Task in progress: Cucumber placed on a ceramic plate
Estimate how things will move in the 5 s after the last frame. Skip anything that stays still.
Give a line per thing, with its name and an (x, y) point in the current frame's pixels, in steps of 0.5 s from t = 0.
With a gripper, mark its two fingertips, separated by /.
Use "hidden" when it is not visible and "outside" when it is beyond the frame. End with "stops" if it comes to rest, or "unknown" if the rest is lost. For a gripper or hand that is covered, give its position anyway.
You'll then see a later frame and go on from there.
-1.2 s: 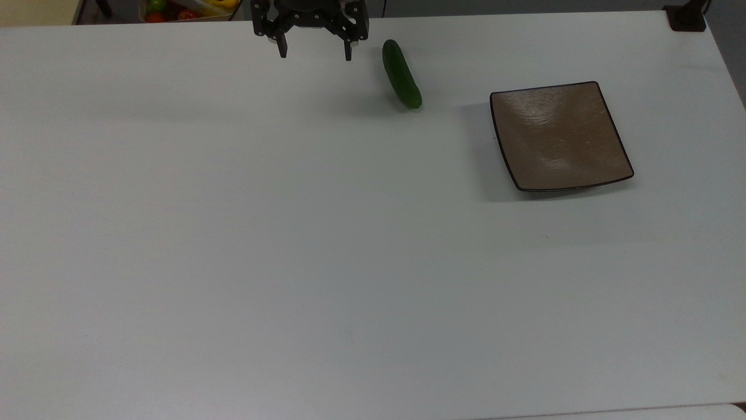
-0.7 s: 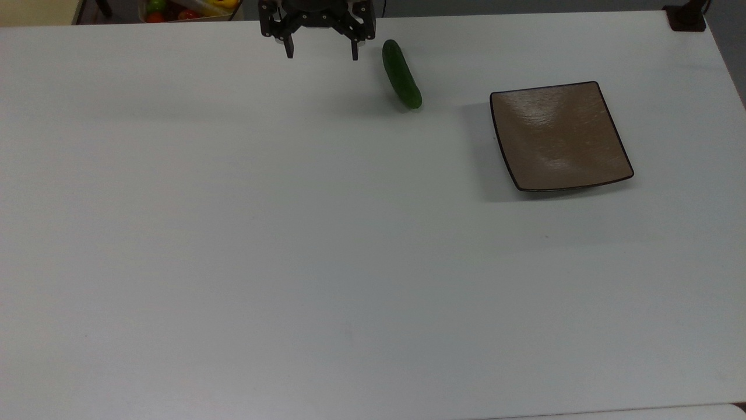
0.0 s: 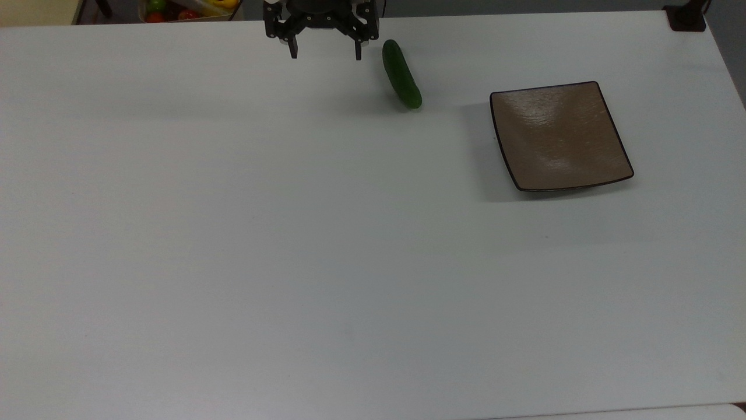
green cucumber: (401, 75) (401, 75) (401, 75) (401, 75) (398, 76) (397, 79) (414, 81) (454, 86) (499, 102) (525, 126) (547, 141)
gripper: (298, 54)/(356, 55) (322, 39)/(376, 39) (355, 52)/(401, 45) (369, 69)/(413, 60) (376, 83)/(409, 76) (385, 85)/(404, 82) (399, 94)/(420, 92) (452, 93)/(474, 91) (491, 119)/(513, 118) (516, 136)/(538, 136) (506, 133)/(557, 131)

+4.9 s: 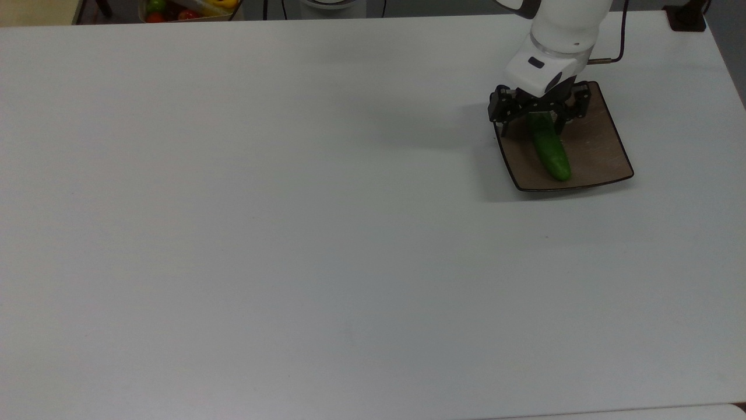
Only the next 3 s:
gripper: (506, 133)/(556, 131) (479, 111)/(531, 114) (385, 89)/(441, 95) (297, 67)/(356, 76) (266, 55)/(324, 64) (274, 57)/(332, 65) (273, 55)/(331, 62)

